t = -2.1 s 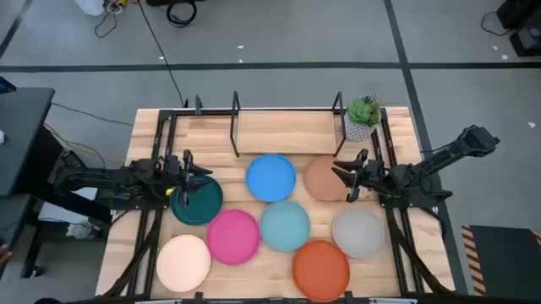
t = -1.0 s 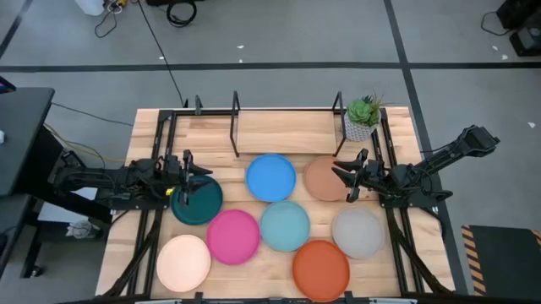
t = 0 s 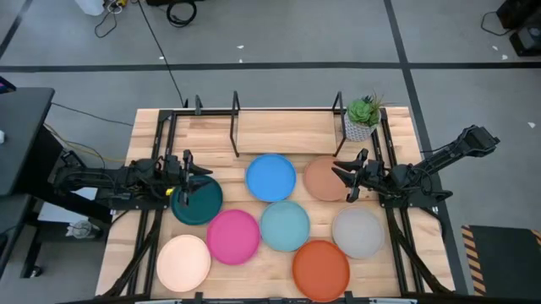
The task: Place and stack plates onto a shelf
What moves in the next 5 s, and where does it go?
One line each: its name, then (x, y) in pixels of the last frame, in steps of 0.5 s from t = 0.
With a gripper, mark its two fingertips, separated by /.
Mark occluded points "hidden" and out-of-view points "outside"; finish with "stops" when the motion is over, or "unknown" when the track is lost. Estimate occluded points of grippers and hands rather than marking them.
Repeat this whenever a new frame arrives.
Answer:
robot's left gripper: (213, 172)/(212, 180) (213, 173)/(212, 180) (213, 173)/(212, 180) (212, 171)/(211, 178) (210, 169)/(209, 176) (212, 174)/(211, 182) (222, 186)/(220, 194) (226, 199)/(225, 208) (230, 202)/(229, 210) stops
robot's right gripper: (331, 168)/(333, 163) (331, 168)/(333, 162) (331, 168)/(333, 162) (331, 168)/(333, 162) (331, 168)/(333, 162) (332, 170)/(333, 164) (305, 175)/(307, 169) (292, 190)/(294, 184) (293, 200)/(293, 193) (296, 197)/(292, 190) (294, 190)/(291, 186)

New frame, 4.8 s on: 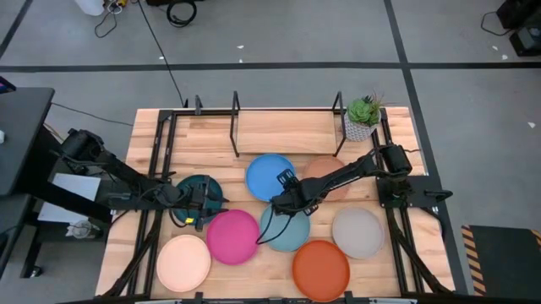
blue plate: (270, 177) (270, 177) (278, 165) (286, 152) (304, 138) (311, 131) stops
light terracotta plate: (327, 178) (327, 178) (327, 178) (327, 178) (327, 178) (327, 178) (327, 178) (327, 178) (327, 178) (327, 178) (308, 172)
robot's left gripper: (230, 202)/(229, 210) (230, 202)/(229, 210) (230, 202)/(229, 210) (230, 201)/(229, 209) (230, 201)/(229, 209) (230, 201)/(229, 209) (230, 201)/(229, 209) (230, 200)/(229, 208) (231, 193)/(231, 201) stops
robot's right gripper: (295, 191)/(291, 186) (291, 188)/(290, 187) (281, 201)/(280, 200) (294, 179)/(294, 178) (311, 160)/(311, 159) (315, 152)/(315, 151) (312, 154)/(312, 149) (300, 186)/(300, 180) (312, 200)/(314, 194) (317, 201)/(318, 196) (315, 194)/(315, 194)

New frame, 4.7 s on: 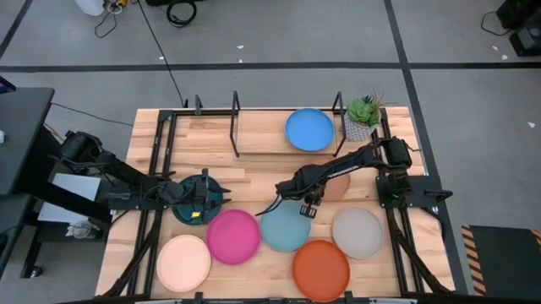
light terracotta plate: (326, 178) (299, 168) (271, 159) (266, 139) (262, 125) (258, 126) (260, 128) stops
robot's left gripper: (231, 192)/(231, 200) (231, 192)/(231, 200) (231, 193)/(231, 200) (229, 201)/(229, 209) (229, 199)/(229, 207) (229, 199)/(229, 207) (229, 199)/(229, 207) (229, 199)/(229, 207) (229, 199)/(229, 207) (235, 205)/(234, 214) (229, 201)/(231, 208)
robot's right gripper: (316, 199)/(317, 196) (311, 198)/(311, 198) (280, 184)/(279, 183) (266, 156)/(266, 155) (264, 148)/(264, 147) (264, 148)/(264, 147) (266, 149)/(266, 146) (266, 166)/(265, 162) (280, 204)/(279, 200) (286, 217)/(285, 211) (291, 200)/(292, 194)

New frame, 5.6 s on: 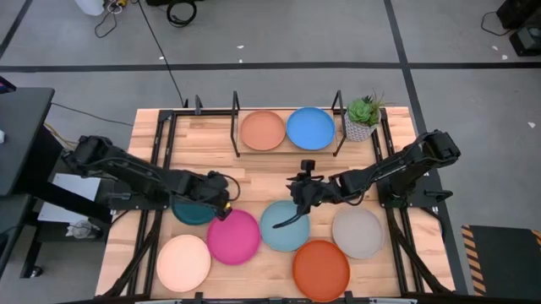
dark teal plate: (196, 200) (194, 198) (203, 195) (225, 189) (262, 172) (265, 158) (271, 160) (274, 163) (279, 163) (285, 156) (295, 139)
robot's left gripper: (220, 197)/(224, 202) (219, 196)/(224, 201) (220, 199)/(221, 200) (234, 213)/(234, 213) (257, 195)/(257, 195) (255, 181)/(255, 181) (253, 182)/(253, 182) (254, 185)/(254, 185) (260, 181)/(258, 183) (265, 178)/(261, 185) (243, 192)/(241, 199)
robot's right gripper: (287, 185)/(287, 179) (285, 185)/(286, 180) (283, 187)/(284, 181) (285, 186)/(286, 180) (296, 189)/(297, 184) (299, 186)/(300, 181) (289, 188)/(288, 179) (289, 185)/(287, 178) (291, 184)/(290, 182) (293, 182)/(293, 179) (296, 160)/(296, 157)

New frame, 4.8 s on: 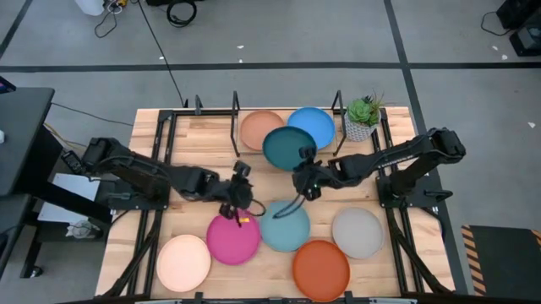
dark teal plate: (289, 149) (303, 129) (309, 127) stops
robot's left gripper: (252, 187)/(249, 193) (235, 197)/(234, 204) (231, 206)/(230, 213) (231, 207)/(231, 214) (232, 207)/(231, 214) (235, 209)/(235, 217) (233, 230)/(232, 237) (235, 260)/(233, 267) (233, 262)/(232, 269) (231, 260)/(231, 267) (229, 261)/(229, 262)
robot's right gripper: (295, 170)/(294, 167) (303, 148)/(303, 146) (307, 145)/(307, 142) (308, 145)/(308, 141) (306, 149)/(306, 143) (297, 175)/(297, 169) (300, 181)/(301, 175) (294, 175)/(295, 168) (289, 167)/(290, 160) (284, 163)/(285, 156) (283, 176)/(282, 169)

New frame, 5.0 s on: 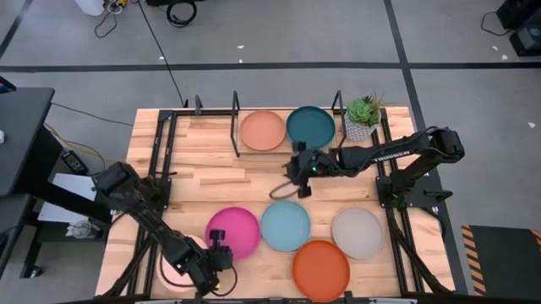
magenta plate: (232, 234) (242, 217) (258, 207) (273, 203) (277, 202) (286, 189) (295, 152) (303, 129) (309, 127) stops
robot's left gripper: (229, 261)/(229, 262) (232, 243)/(232, 244) (248, 230)/(248, 231) (257, 224)/(257, 224) (262, 218)/(260, 219) (263, 208)/(260, 217) (252, 220)/(249, 228) (248, 221)/(245, 229) (247, 221)/(245, 229) (248, 221)/(246, 229) (252, 228)/(248, 236)
robot's right gripper: (283, 176)/(282, 169) (284, 203)/(281, 195) (288, 221)/(284, 213) (294, 222)/(291, 215) (295, 217)/(294, 215) (300, 208)/(300, 207) (300, 169)/(300, 168) (306, 146)/(307, 144) (310, 145)/(310, 142) (308, 148)/(309, 143) (303, 167)/(303, 162)

